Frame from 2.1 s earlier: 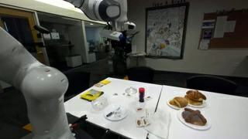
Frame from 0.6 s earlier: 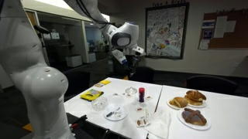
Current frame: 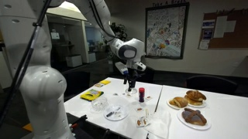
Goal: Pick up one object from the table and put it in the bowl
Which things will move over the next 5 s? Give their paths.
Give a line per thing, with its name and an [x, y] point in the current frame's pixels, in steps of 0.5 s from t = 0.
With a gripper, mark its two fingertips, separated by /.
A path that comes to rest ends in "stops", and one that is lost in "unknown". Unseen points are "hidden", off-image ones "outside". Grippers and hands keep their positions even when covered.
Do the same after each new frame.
gripper: [130, 91]/[125, 85] [140, 96]/[133, 91] [141, 96]/[134, 91] [142, 98]/[135, 94] [142, 105]/[135, 100] [139, 109]/[133, 103] [140, 112]/[135, 106] [140, 112]/[138, 109] [140, 111]/[140, 111] [137, 109]/[136, 109] [133, 106]/[133, 106]

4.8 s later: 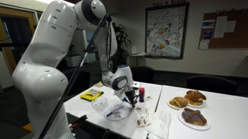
small white and brown sachet: [138, 109] [138, 109] [138, 109] [138, 109] [138, 109] [139, 109] [140, 111] [144, 113] [146, 113] [146, 111] [146, 110]
gripper: [134, 107]/[134, 107] [135, 108]/[134, 106] [141, 109]/[137, 104] [144, 106]/[138, 101] [138, 109]/[133, 102] [139, 113]/[134, 106] [140, 112]/[137, 106] [145, 113]/[142, 107] [147, 112]/[144, 106] [147, 111]/[147, 109] [147, 109]/[147, 109]

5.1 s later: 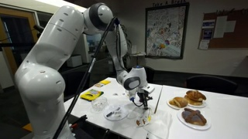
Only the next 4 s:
small white and brown sachet: [146, 110] [136, 102] [120, 93] [106, 93] [100, 97] [100, 101] [100, 104] stops
gripper: [146, 109]/[146, 108] [136, 101]/[136, 101] [121, 91]/[121, 91] [102, 91]/[102, 91] [101, 97]/[100, 97] [100, 98]/[99, 98] [100, 96]/[100, 95] [96, 98]/[96, 98] [95, 100]/[95, 100]

